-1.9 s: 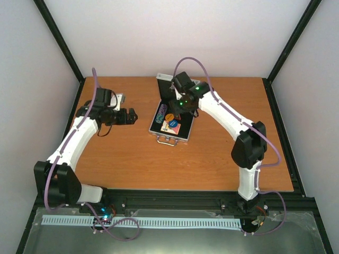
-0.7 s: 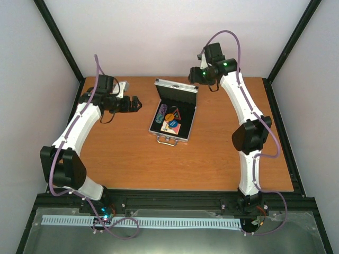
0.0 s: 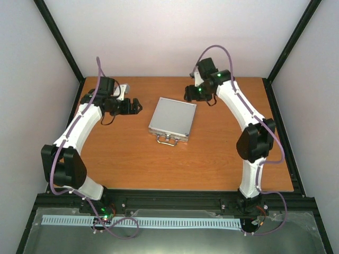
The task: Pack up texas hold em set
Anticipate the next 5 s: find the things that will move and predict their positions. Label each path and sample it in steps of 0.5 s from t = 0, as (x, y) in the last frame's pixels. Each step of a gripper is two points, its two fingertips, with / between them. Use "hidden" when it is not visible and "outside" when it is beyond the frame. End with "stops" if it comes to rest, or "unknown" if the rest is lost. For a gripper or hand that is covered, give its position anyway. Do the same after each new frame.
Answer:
robot's left gripper: (125, 110)/(141, 108) (132, 117)/(149, 116) (134, 123)/(151, 124) (141, 119)/(158, 121) (144, 121)/(161, 124) (146, 119)/(163, 121) (147, 118)/(164, 119) stops
robot's right gripper: (184, 99)/(196, 99) (182, 126)/(193, 123) (172, 142)/(184, 138) (167, 147)/(179, 144) (164, 145)/(175, 142) (159, 144)/(170, 141) (158, 142)/(170, 139) (156, 143)/(168, 140) (151, 146)/(160, 142) (158, 148)/(168, 145) (158, 141)/(169, 138)

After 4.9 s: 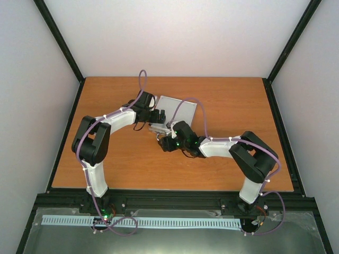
robot's left gripper: (149, 117)/(165, 118) (149, 117)/(165, 118) (149, 117)/(165, 118) (149, 117)/(165, 118) (154, 118)/(170, 120) (155, 121)/(171, 123) (156, 125)/(172, 126) (156, 127)/(171, 129) (159, 126)/(174, 127) stops
robot's right gripper: (158, 142)/(169, 139) (159, 141)/(170, 139) (157, 142)/(168, 139) (153, 142)/(162, 138) (165, 140)/(175, 136) (182, 137)/(195, 136) (188, 139)/(202, 139) (190, 131)/(203, 131) (178, 138)/(190, 137) (176, 137)/(187, 135) (176, 136)/(185, 135)

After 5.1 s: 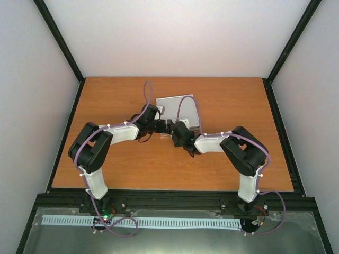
silver poker case: (179, 116) (181, 117) (183, 118) stops
robot's left gripper: (159, 126)/(174, 127) (160, 126)/(175, 128) (162, 128)/(177, 130) (164, 129)/(178, 131) (164, 129)/(179, 131) (165, 129)/(180, 131) (164, 128)/(179, 130) stops
robot's right gripper: (178, 135)/(183, 135) (181, 136)/(184, 136) (183, 138)/(186, 137) (185, 139)/(188, 139) (186, 138)/(189, 139) (187, 138)/(190, 139) (176, 113)/(177, 113) (183, 123)/(187, 124) (190, 135)/(194, 135) (186, 141)/(190, 141) (184, 138)/(189, 138)

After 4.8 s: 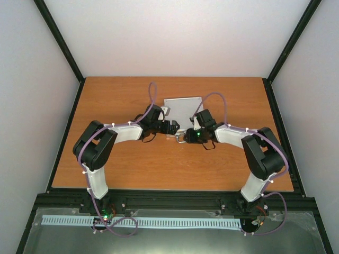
robot's left gripper: (164, 126)/(179, 128) (164, 126)/(179, 128) (164, 126)/(179, 128) (164, 127)/(179, 129) (162, 127)/(177, 129) (162, 126)/(177, 128) (155, 125)/(172, 128) (157, 113)/(169, 115) (166, 118)/(166, 118) (175, 117)/(175, 117) (177, 118)/(177, 118)
robot's right gripper: (184, 139)/(189, 139) (183, 138)/(188, 138) (184, 138)/(187, 138) (185, 139)/(188, 139) (184, 138)/(185, 138) (177, 116)/(177, 116) (185, 130)/(189, 130) (189, 133)/(195, 134) (192, 134)/(199, 134) (192, 138)/(199, 138) (186, 141)/(193, 141)

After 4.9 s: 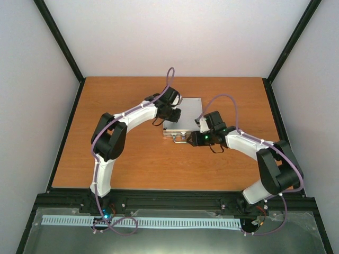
silver poker case: (183, 119) (182, 118) (182, 117) (181, 116) (181, 116) (180, 113) stops
robot's right gripper: (187, 141)/(194, 141) (180, 139)/(187, 139) (179, 138)/(185, 138) (180, 137)/(182, 136) (181, 137)/(183, 137) (179, 132)/(180, 133) (178, 132)/(180, 133) (178, 130)/(180, 131) (175, 127)/(182, 130) (184, 134)/(192, 136) (186, 134)/(194, 136)

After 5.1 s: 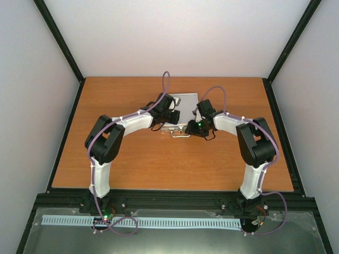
robot's right gripper: (186, 133)/(193, 134) (187, 133)/(189, 134) (187, 133)/(190, 134) (185, 129)/(190, 131) (183, 126)/(188, 129) (184, 126)/(189, 129) (183, 130)/(189, 132) (179, 141)/(188, 141) (175, 135)/(185, 134) (178, 133)/(182, 133) (176, 135)/(181, 135)

